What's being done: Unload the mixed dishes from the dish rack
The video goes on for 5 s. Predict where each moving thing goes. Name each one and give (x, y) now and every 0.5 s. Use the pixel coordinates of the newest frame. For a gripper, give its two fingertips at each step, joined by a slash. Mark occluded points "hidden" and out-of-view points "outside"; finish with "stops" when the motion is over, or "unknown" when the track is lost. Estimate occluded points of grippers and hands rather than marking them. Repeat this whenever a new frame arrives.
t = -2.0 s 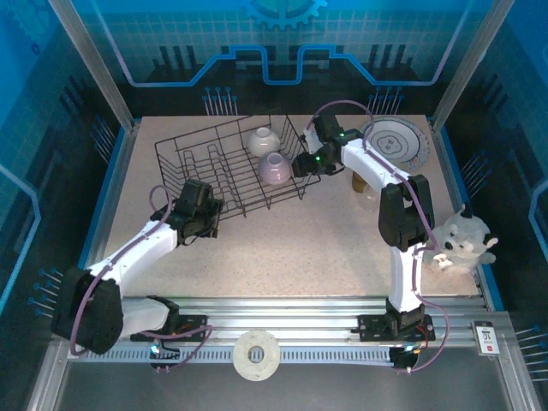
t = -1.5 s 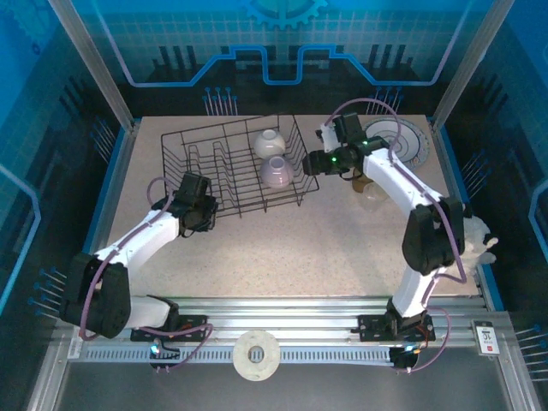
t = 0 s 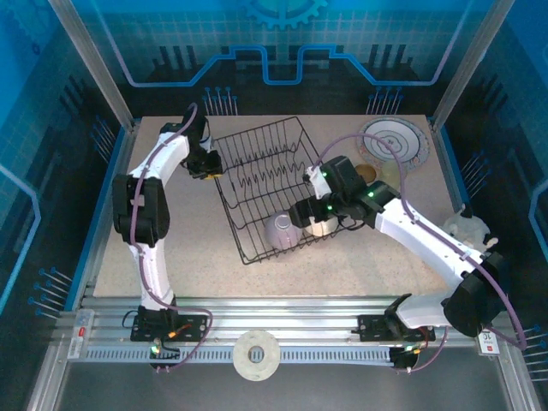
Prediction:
black wire dish rack: (277, 188) (276, 187) (276, 187) (276, 187) (276, 187) (276, 187) (273, 189) (271, 191) (267, 194) stops
purple bowl: (283, 230) (280, 229) (281, 229) (284, 221) (286, 211) (289, 201) (285, 204) (281, 207) (276, 212) stops
white bowl: (319, 219) (319, 219) (319, 219) (319, 219) (319, 219) (319, 219) (316, 223) (312, 227) (304, 234) stops
robot's left gripper: (215, 176)/(219, 175) (208, 161)/(233, 153) (210, 168)/(233, 158) (216, 219)/(238, 209) (224, 228)/(246, 218) (254, 231)/(274, 224) (252, 231)/(275, 231) (233, 224)/(255, 224) (242, 216)/(266, 208) (244, 220)/(266, 209) (241, 225)/(264, 211)
robot's right gripper: (294, 215)/(317, 205) (283, 232)/(307, 218) (274, 235)/(298, 217) (271, 231)/(290, 216) (277, 206)/(296, 196) (282, 195)/(306, 187) (291, 184)/(316, 177) (286, 191)/(310, 184) (271, 200)/(291, 195) (274, 203)/(290, 200) (278, 201)/(290, 200)

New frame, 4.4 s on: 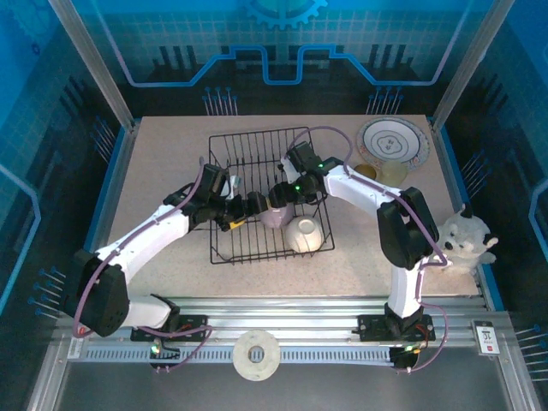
robot's left gripper: (244, 220)/(266, 209) (241, 224)/(264, 211) (245, 219)/(266, 204) (246, 216)/(266, 200) (247, 215)/(266, 199) (245, 216)/(264, 199) (251, 215)/(268, 199) (254, 214)/(269, 197) (253, 215)/(268, 199) stops
robot's right gripper: (274, 204)/(291, 200) (277, 201)/(290, 200) (281, 199)/(290, 200) (281, 199)/(293, 200) (278, 201)/(294, 203) (281, 199)/(290, 203) (281, 196)/(289, 199) (281, 192)/(291, 196) (279, 197)/(296, 201) stops

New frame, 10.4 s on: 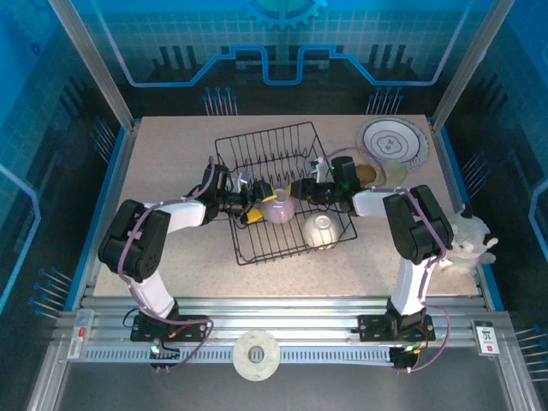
black wire dish rack: (280, 192) (282, 192) (282, 192) (285, 194) (291, 197) (294, 198) (294, 198) (294, 199) (294, 199) (291, 198) (280, 197)
purple bowl: (277, 206) (278, 202) (283, 200) (287, 199) (290, 202) (289, 201) (287, 198) (283, 197) (279, 198) (275, 199) (273, 199)
white bowl: (321, 230) (324, 229) (325, 229) (327, 231) (332, 235) (335, 236) (335, 233) (335, 232) (335, 232) (332, 232) (319, 232)
robot's left gripper: (263, 212)/(275, 196) (268, 206)/(275, 192) (274, 199)/(276, 195) (279, 195)/(279, 192) (282, 193)/(283, 191) (282, 190)/(282, 188) (282, 189)/(282, 188) (284, 179)/(284, 179) (282, 180)/(283, 180) (284, 198)/(284, 198) (283, 203)/(284, 203)
robot's right gripper: (288, 195)/(294, 197) (289, 193)/(295, 195) (294, 188)/(300, 192) (299, 189)/(307, 193) (304, 193)/(315, 199) (310, 192)/(327, 197) (311, 192)/(329, 197) (312, 185)/(334, 190) (325, 183)/(350, 188) (344, 209)/(367, 219) (327, 214)/(350, 221)

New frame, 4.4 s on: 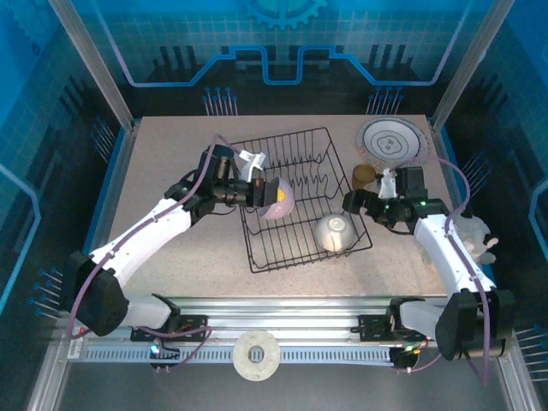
black wire dish rack: (294, 199) (282, 198) (271, 197) (263, 196) stops
purple bowl: (276, 199) (273, 199) (270, 200) (269, 200) (269, 200) (274, 201) (283, 203) (289, 207) (293, 212) (294, 210) (293, 206)
white bowl: (335, 232) (322, 232) (308, 232) (300, 231) stops
robot's left gripper: (282, 196)/(283, 196) (284, 202)/(284, 202) (282, 203)/(282, 203) (278, 201)/(278, 201) (278, 201)/(279, 201) (281, 203)/(281, 203) (292, 218)/(292, 219) (292, 233)/(292, 233) (294, 233)/(294, 234) (295, 232)/(295, 233) (295, 229)/(295, 229)
robot's right gripper: (345, 204)/(368, 213) (331, 212)/(353, 220) (303, 214)/(327, 220) (281, 204)/(305, 209) (301, 193)/(321, 203) (317, 186)/(337, 195) (318, 186)/(342, 188) (303, 204)/(328, 196) (305, 213)/(323, 206) (309, 212)/(317, 209) (310, 205)/(312, 204)

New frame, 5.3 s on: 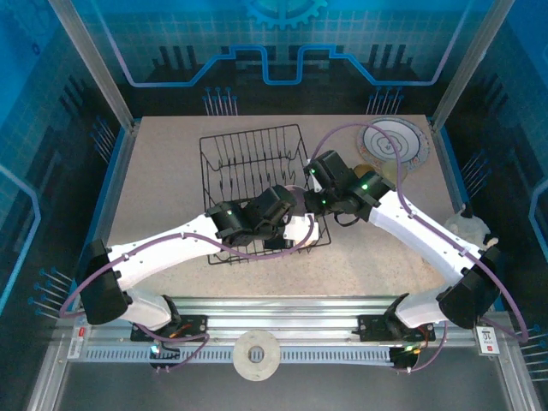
purple bowl: (293, 205) (298, 208) (338, 198) (364, 207) (350, 179) (335, 150) (327, 146) (325, 152) stops
robot's left gripper: (296, 227)/(296, 228) (301, 204)/(302, 239) (284, 181)/(300, 216) (242, 183)/(265, 184) (242, 206)/(265, 200) (238, 208)/(262, 202) (232, 204)/(257, 197) (232, 204)/(256, 197) (231, 206)/(254, 199) (233, 211)/(256, 204) (227, 222)/(249, 215)
robot's right gripper: (311, 203)/(312, 203) (316, 204)/(317, 204) (362, 194)/(362, 194) (383, 224)/(384, 224) (367, 181)/(367, 182) (349, 141)/(350, 141) (340, 151)/(340, 151) (340, 154)/(341, 154) (337, 154)/(343, 156) (338, 142)/(354, 146) (319, 173)/(345, 172)

